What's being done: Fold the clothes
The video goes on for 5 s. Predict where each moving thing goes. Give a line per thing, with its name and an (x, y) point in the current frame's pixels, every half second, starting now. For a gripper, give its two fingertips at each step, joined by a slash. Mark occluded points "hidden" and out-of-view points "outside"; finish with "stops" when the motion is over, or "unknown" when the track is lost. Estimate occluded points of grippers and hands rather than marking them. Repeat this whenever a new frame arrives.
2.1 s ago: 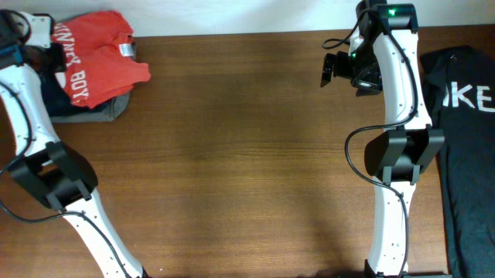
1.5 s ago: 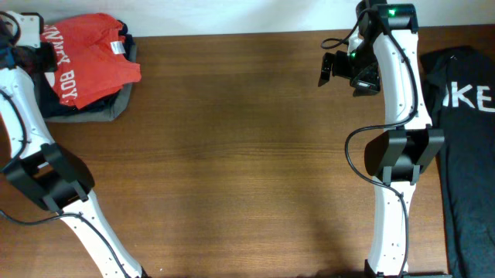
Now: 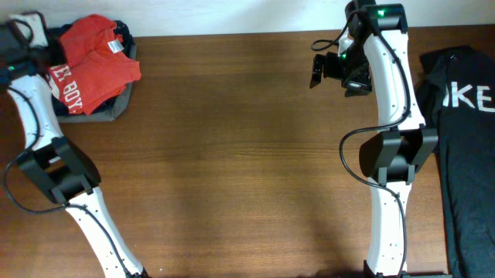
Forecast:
robot's left gripper: (57, 49)/(57, 49) (62, 53)/(62, 53) (85, 4)/(85, 4) (110, 38)/(110, 38) (103, 42)/(103, 42) (100, 70)/(100, 70) (89, 93)/(89, 93) (85, 51)/(89, 49) (61, 38)/(69, 37) (88, 91)/(100, 90) (80, 177)/(133, 170)
robot's right gripper: (311, 86)/(344, 94) (311, 86)/(344, 94) (311, 86)/(344, 94) (311, 86)/(344, 94) (311, 86)/(344, 94) (311, 86)/(344, 94) (311, 86)/(344, 94) (333, 57)/(372, 66) (380, 123)/(435, 128) (428, 193)/(487, 208) (427, 182)/(486, 200)

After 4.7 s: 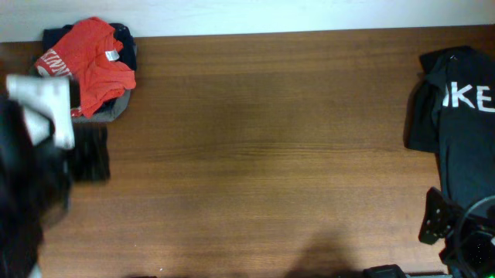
robot's left gripper: (87, 135)/(103, 133) (104, 185)/(150, 177) (117, 191)/(159, 183) stops
robot's right gripper: (429, 187)/(488, 204) (425, 185)/(483, 203) (421, 202)/(481, 220) (421, 202)/(481, 220) (435, 207)/(493, 232) (473, 242)/outside (422, 183)/(466, 204) (410, 161)/(439, 178) (408, 153)/(424, 168) (400, 154)/(416, 168) (399, 155)/(414, 170)

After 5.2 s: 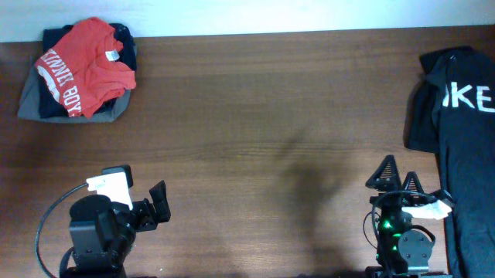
robot's left gripper: (117, 192)/(160, 184) (117, 192)/(160, 184) (117, 192)/(160, 184) (117, 192)/(160, 184) (121, 183)/(162, 176) (145, 180)/(182, 182) (138, 172)/(180, 179) (133, 175)/(175, 179) stops
robot's right gripper: (389, 157)/(411, 172) (360, 165)/(399, 169) stops

